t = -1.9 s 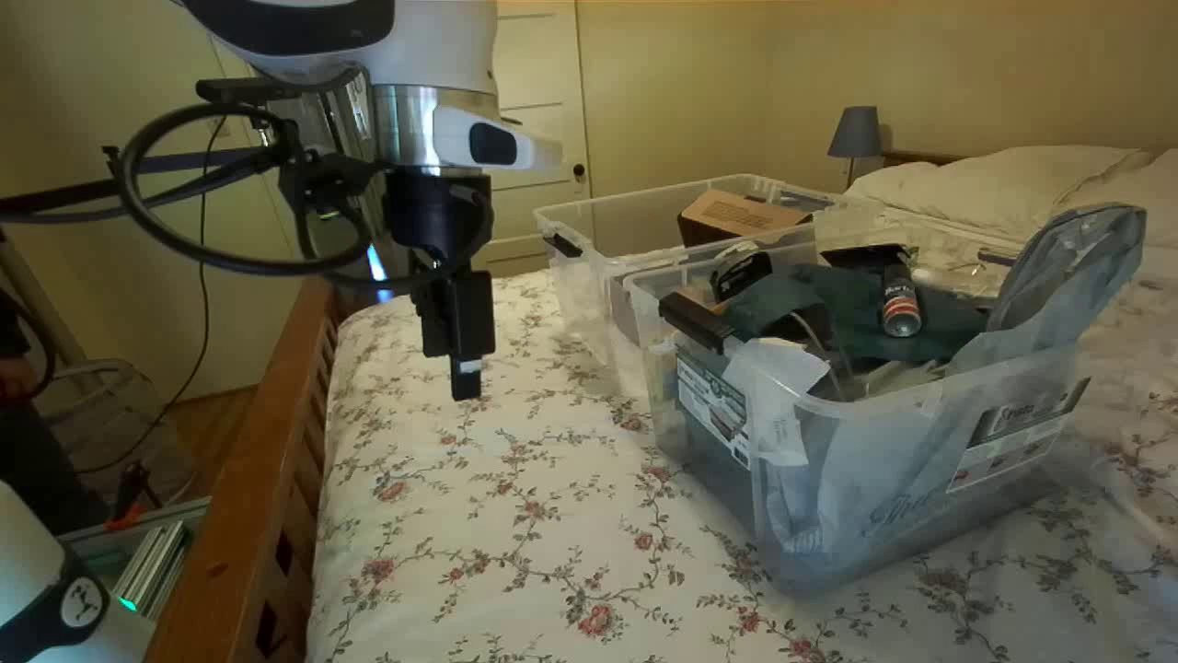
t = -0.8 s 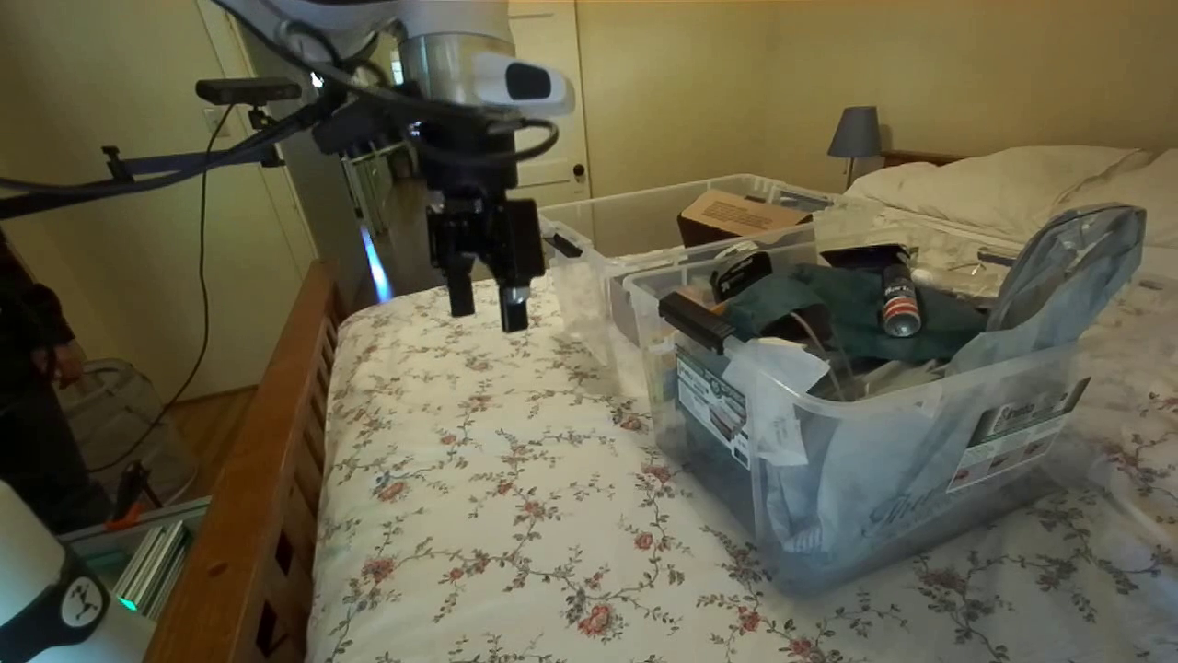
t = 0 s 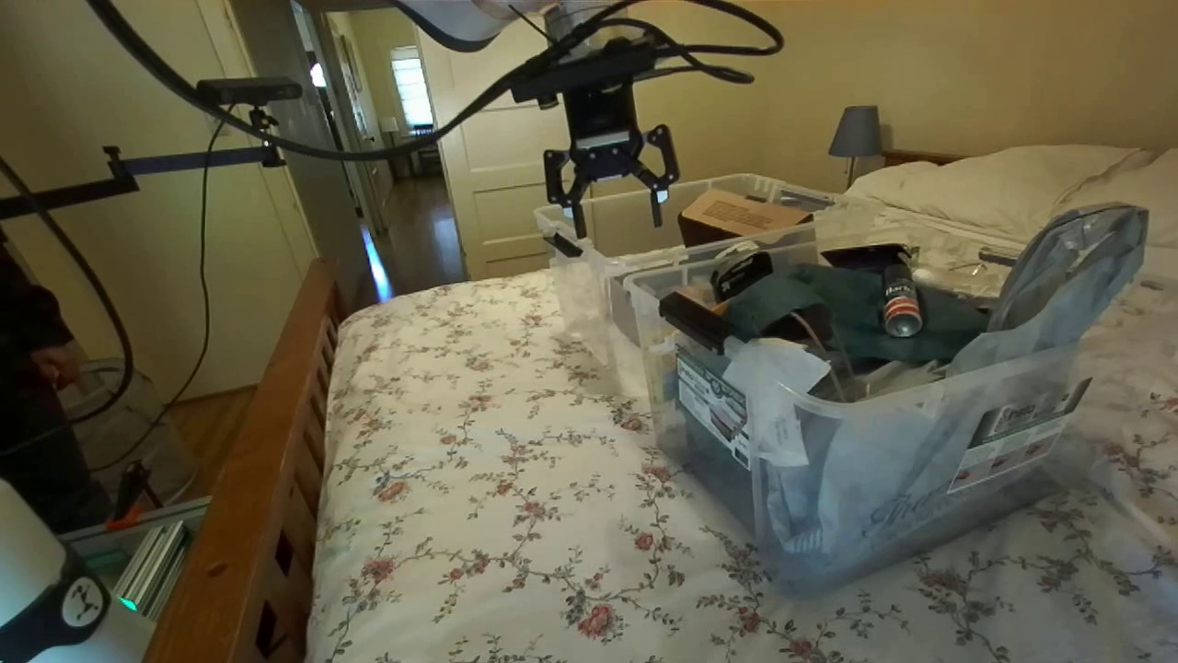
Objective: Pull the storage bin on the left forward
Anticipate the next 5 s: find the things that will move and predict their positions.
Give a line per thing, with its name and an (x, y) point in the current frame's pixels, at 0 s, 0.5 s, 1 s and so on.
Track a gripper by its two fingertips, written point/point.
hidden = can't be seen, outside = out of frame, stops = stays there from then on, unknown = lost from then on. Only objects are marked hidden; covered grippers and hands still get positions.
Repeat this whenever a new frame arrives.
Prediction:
gripper: (657, 226)/(587, 238) (649, 234)/(583, 246) (625, 228)/(572, 249) (639, 219)/(602, 245) (629, 216)/(595, 241) (629, 217)/(594, 241) (621, 192)/(586, 218) (616, 228)/(575, 248) (617, 268)/(584, 283) (597, 258)/(584, 264) (592, 261)/(580, 267)

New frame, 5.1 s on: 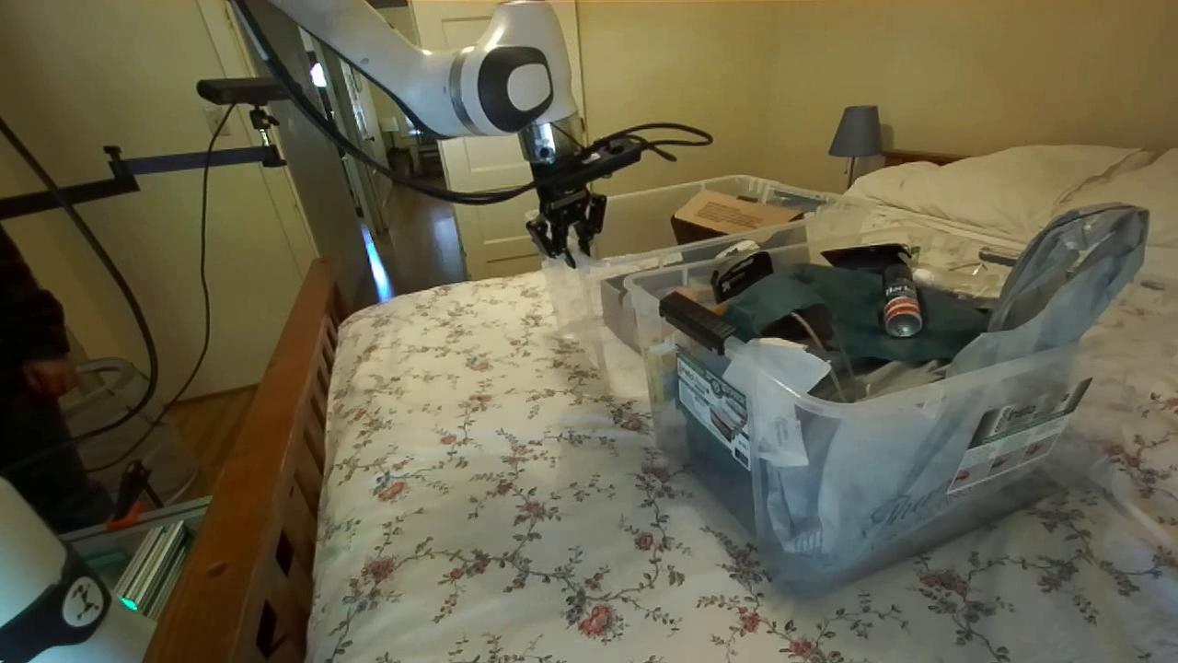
clear storage bin holding cardboard boxes: (683, 282) (657, 287) (643, 291) (614, 297) (589, 300) (591, 302) (591, 302) (591, 302) (591, 302) (587, 302) (575, 304)
gripper: (585, 263)/(572, 270) (542, 267)/(528, 274) (532, 269)/(517, 276) (489, 270)/(474, 277) (439, 254)/(424, 264) (431, 253)/(416, 263) (416, 232)/(378, 257) (454, 227)/(407, 257) (452, 239)/(406, 266) (469, 258)/(444, 274) (448, 274)/(436, 282)

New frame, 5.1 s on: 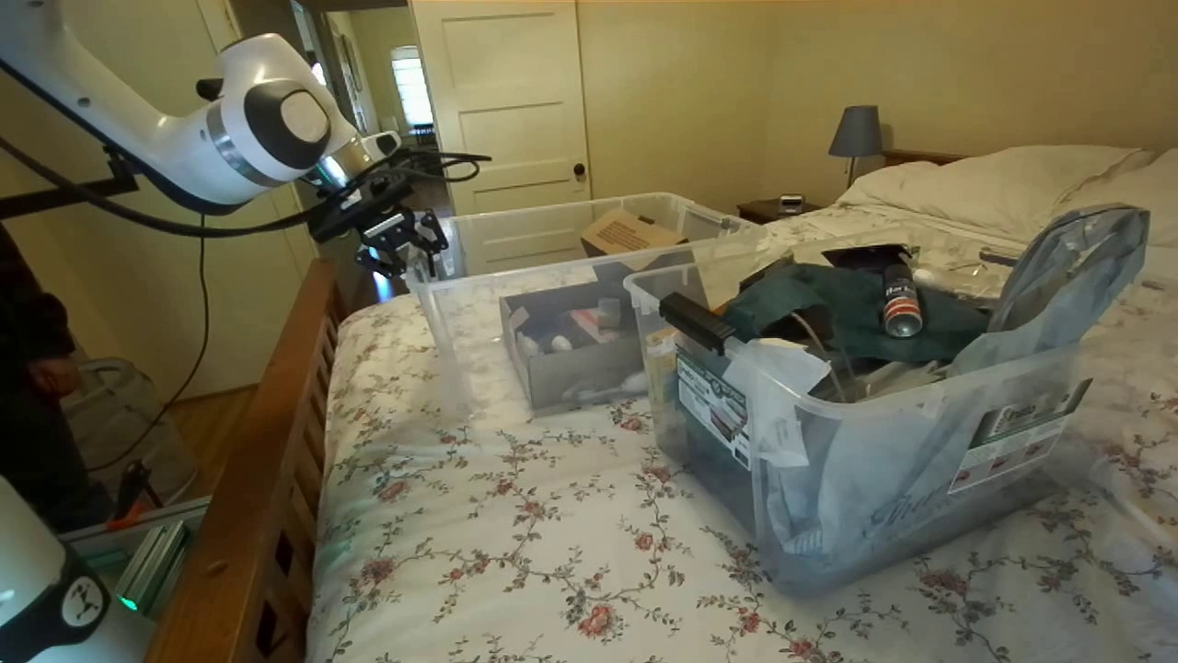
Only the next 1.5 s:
clear storage bin holding cardboard boxes: (572, 304) (519, 316) (468, 322) (471, 327)
gripper: (435, 277)/(423, 284) (374, 276)/(362, 284) (324, 254)/(304, 272) (341, 266)/(288, 288)

